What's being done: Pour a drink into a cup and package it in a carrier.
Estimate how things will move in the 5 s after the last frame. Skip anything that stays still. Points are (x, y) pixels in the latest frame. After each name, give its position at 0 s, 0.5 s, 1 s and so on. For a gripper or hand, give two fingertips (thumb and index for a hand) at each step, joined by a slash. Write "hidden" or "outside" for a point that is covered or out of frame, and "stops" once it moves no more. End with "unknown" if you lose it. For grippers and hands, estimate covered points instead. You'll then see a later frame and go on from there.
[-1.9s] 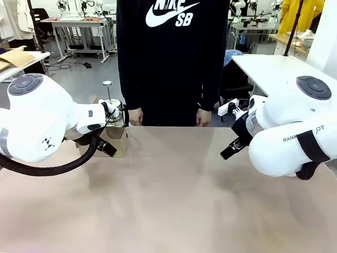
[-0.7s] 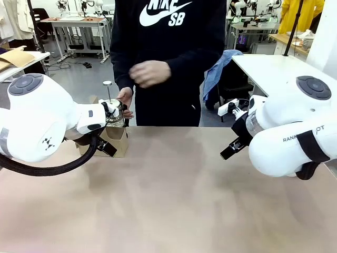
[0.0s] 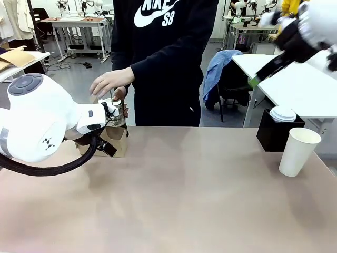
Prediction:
glass French press: (115, 117) (115, 117) (115, 117) (115, 117) (115, 117) (116, 117) (119, 112) (120, 93) (120, 81) (122, 79) (137, 77)
hand on the left: (114, 99)/(121, 106) (115, 99)/(122, 106) (115, 99)/(122, 106) (115, 99)/(122, 106) (115, 99)/(122, 106) (115, 99)/(122, 106) (115, 93)/(121, 101) (113, 72)/(113, 84) (110, 60)/(109, 74) (111, 59)/(111, 72) (127, 58)/(127, 70)
hand on the right: (104, 87)/(90, 92) (105, 93)/(94, 95) (105, 94)/(95, 96) (102, 89)/(98, 97) (102, 90)/(98, 99) (103, 93)/(98, 100) (108, 91)/(102, 95) (117, 70)/(111, 71) (120, 56)/(114, 55) (121, 53)/(115, 51) (138, 52)/(131, 50)
robot's right gripper: (268, 78)/(251, 86) (326, 83)/(324, 91) outside (336, 132)/outside outside (332, 140)/outside (320, 142)/(327, 155) (310, 142)/(317, 153) (304, 142)/(312, 154) (291, 145)/(298, 157) (286, 147)/(292, 157)

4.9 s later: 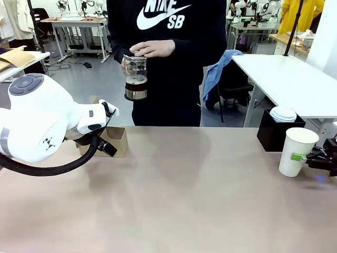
glass French press: (136, 77) (140, 76) (143, 76) (149, 76) (162, 78) (178, 82) (187, 85) (188, 85) (190, 84) (192, 83) (191, 88)
white paper cup: (296, 152) (281, 137) (266, 123) (240, 113) (211, 113) (208, 116) stops
hand on the left: (126, 58)/(126, 70) (131, 57)/(130, 69) (135, 55)/(134, 69) (142, 55)/(140, 68) (156, 57)/(153, 68) (176, 61)/(172, 71) (190, 63)/(186, 72) (196, 64)/(192, 72) (201, 63)/(198, 72) (204, 63)/(201, 72) (193, 60)/(187, 73)
hand on the right: (136, 52)/(130, 50) (142, 52)/(136, 50) (148, 52)/(142, 49) (156, 52)/(150, 49) (170, 55)/(164, 52) (185, 59)/(185, 59) (194, 64)/(203, 67) (199, 67)/(212, 73) (203, 69)/(215, 76) (206, 69)/(217, 77) (196, 60)/(207, 70)
robot's right gripper: (286, 147)/(293, 157) (286, 147)/(292, 156) (280, 123)/(281, 130) (230, 107)/(225, 113) (207, 108)/(199, 113) (206, 111)/(199, 116) stops

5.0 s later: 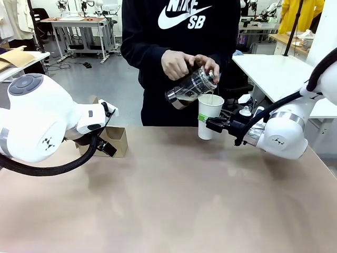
glass French press: (191, 88) (163, 91) (134, 101) (109, 115) stops
white plastic lid: hidden hidden hidden hidden hidden hidden hidden hidden (224, 84) (217, 91) (210, 99)
hand on the left: (193, 60)/(187, 73) (162, 66)/(158, 79) (132, 79)/(131, 90) (109, 96)/(112, 104) (106, 96)/(112, 104) (123, 106)/(126, 112) (145, 118)/(143, 122) (165, 122)/(162, 127) (184, 115)/(182, 126) (195, 109)/(195, 126) (197, 107)/(198, 126)
hand on the right: (196, 60)/(207, 70) (167, 66)/(167, 68) (136, 76)/(129, 77) (111, 91)/(105, 95) (124, 93)/(120, 90) (175, 97)/(175, 95) (235, 101)/(240, 103) (260, 97)/(266, 102) (232, 82)/(236, 91) (207, 83)/(212, 95) (198, 89)/(204, 100)

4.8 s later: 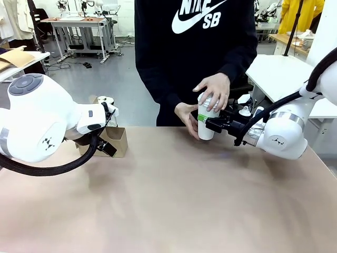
glass French press: (108, 116) (108, 116) (108, 116) (108, 116) (108, 116) (108, 116) (119, 113) (155, 102) (199, 84) hidden hidden
white paper cup: (209, 117) (209, 117) (209, 117) (209, 117) (212, 106) (224, 77) (233, 60) stops
white plastic lid: (210, 99) (211, 100) (211, 101) (211, 101) (214, 89) (227, 53) (237, 32) stops
hand on the left: (199, 106)/(200, 127) (196, 108)/(195, 126) (186, 112)/(183, 125) (146, 124)/(143, 128) (111, 100)/(116, 109) (103, 96)/(108, 103) (112, 94)/(114, 102) (147, 86)/(147, 96) (191, 73)/(189, 80) outside outside
hand on the right: (193, 90)/(200, 104) (205, 86)/(212, 95) (214, 83)/(222, 88) outside (222, 125)/(226, 128) (204, 125)/(207, 128) (191, 116)/(191, 121) (188, 107)/(186, 113) outside outside outside
robot's left gripper: (115, 156)/(97, 144) (115, 156)/(97, 144) (115, 156)/(97, 144) (115, 156)/(97, 144) (115, 156)/(97, 144) (115, 155)/(98, 144) (115, 155)/(98, 144) (115, 155)/(98, 144) (115, 155)/(98, 144) (104, 135)/(84, 126) (100, 108)/(78, 101)
robot's right gripper: (206, 111)/(199, 116) (206, 112)/(199, 117) (206, 112)/(199, 117) (206, 112)/(199, 117) (208, 102)/(201, 108) (220, 66)/(214, 71) (227, 55)/(222, 58) stops

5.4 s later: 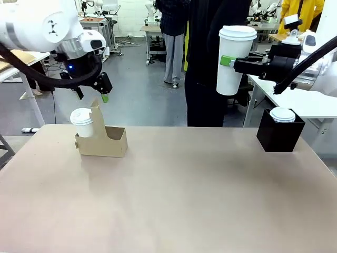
cardboard cup carrier: (102, 137) (102, 137) (102, 137) (100, 137) (100, 136) (100, 132) (115, 127) (145, 150) (158, 169) (162, 179) (162, 178)
white lidded paper cup: (86, 129) (86, 129) (86, 129) (85, 129) (85, 127) (84, 123) (98, 119) (128, 142) (142, 161) (145, 170) (146, 170)
hand on the left: outside outside outside outside outside (238, 97)/(233, 100) (249, 90)/(245, 94) (246, 93)/(241, 97) stops
robot's left gripper: (107, 101)/(84, 97) (109, 103)/(86, 100) (98, 108)/(93, 107) (99, 108)/(95, 108) (97, 108)/(97, 108) (96, 104)/(96, 104) (112, 90)/(111, 90) (145, 113)/(145, 113) (160, 135)/(159, 135) (166, 145)/(165, 145) (169, 144)/(161, 144)

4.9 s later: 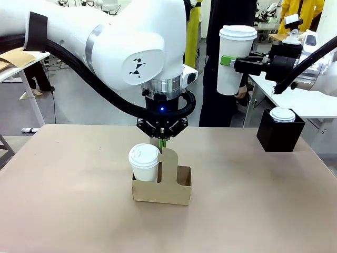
white paper cup: (234, 61) (234, 61) (220, 87) (211, 101) (205, 108) (196, 120) (186, 131) (185, 140) (183, 148) (181, 157) (181, 166)
white plastic lid: (238, 33) (239, 33) (222, 60) (213, 76) (207, 84) (197, 97) (187, 109) (186, 119) (184, 127) (182, 137) (182, 148)
hand on the left: (246, 94)/(241, 98) (246, 93)/(242, 98) outside outside outside outside (247, 94)/(242, 98) outside outside outside (217, 91)/(214, 94)
robot's left gripper: (165, 145)/(165, 145) (173, 137)/(148, 137) (158, 109)/(132, 110) (107, 111)/(85, 105) (100, 118)/(81, 109) (96, 122)/(77, 113) (87, 132)/(71, 122) stops
robot's right gripper: (227, 55)/(222, 59) (227, 56)/(222, 60) (211, 82)/(210, 86) (196, 101)/(199, 108) (195, 102)/(199, 110) (185, 108)/(192, 118) (171, 125)/(181, 136) (171, 137)/(183, 147) (169, 142)/(182, 152) (168, 153)/(181, 162) (168, 163)/(182, 173)

